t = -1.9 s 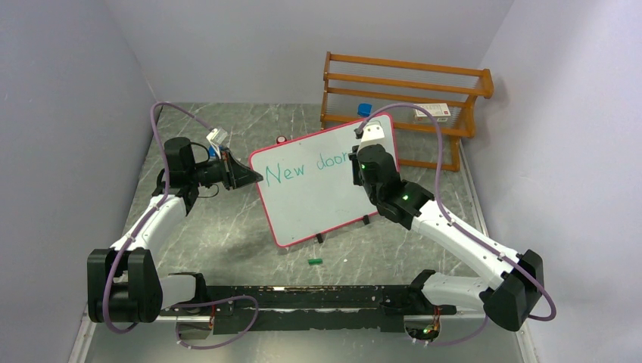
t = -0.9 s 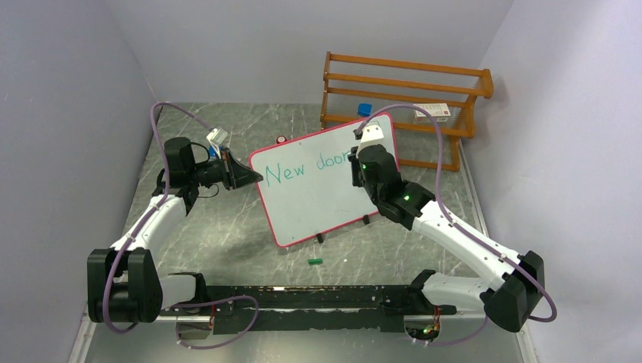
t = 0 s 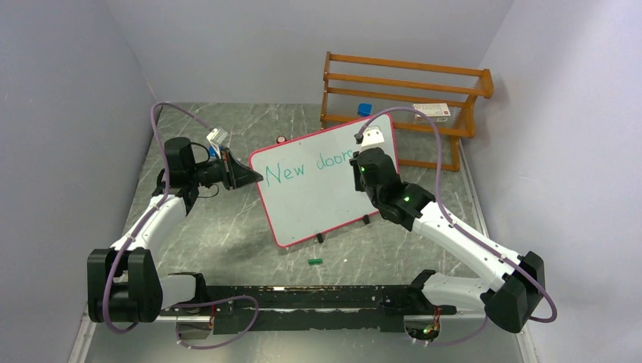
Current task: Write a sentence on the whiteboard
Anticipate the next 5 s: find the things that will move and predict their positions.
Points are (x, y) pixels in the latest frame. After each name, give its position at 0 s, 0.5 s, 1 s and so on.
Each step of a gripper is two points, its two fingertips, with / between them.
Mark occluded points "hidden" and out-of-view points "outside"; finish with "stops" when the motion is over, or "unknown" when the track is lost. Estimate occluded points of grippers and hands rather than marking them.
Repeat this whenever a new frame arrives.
white marker with green tip: (353, 162) (352, 162) (355, 166) (357, 170) (352, 175) (338, 185) (325, 197) hidden hidden hidden hidden
robot's left gripper: (261, 177)/(261, 177) (261, 177)/(261, 177) (261, 177)/(261, 177) (257, 176)/(261, 179) (261, 184)/(265, 187) (265, 187)/(265, 187) (263, 190)/(263, 190) stops
robot's right gripper: (358, 168)/(360, 168) (356, 170)/(358, 170) (360, 167)/(362, 167) (361, 170)/(363, 169) (353, 175)/(355, 175) (341, 184)/(343, 184) (326, 199)/(328, 198) (309, 213)/(312, 212) (306, 213)/(308, 212) stops

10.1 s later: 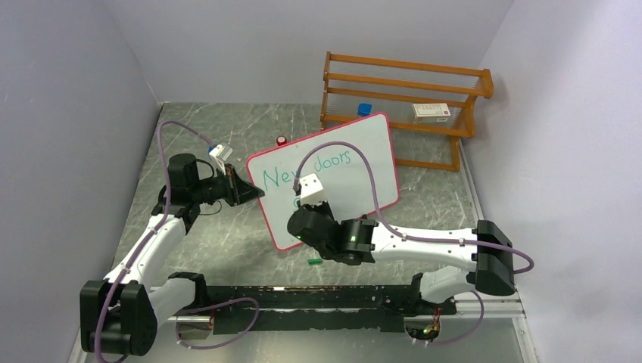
robot's right gripper: (309, 208)/(311, 207) (309, 206)/(311, 205) (310, 209)/(312, 208) (313, 215)/(315, 214) (313, 220)/(315, 219) (313, 223)/(315, 222) (312, 210)/(315, 209) (310, 206)/(312, 206) (310, 206)/(312, 205) (313, 205)/(315, 204) (317, 208)/(319, 207)

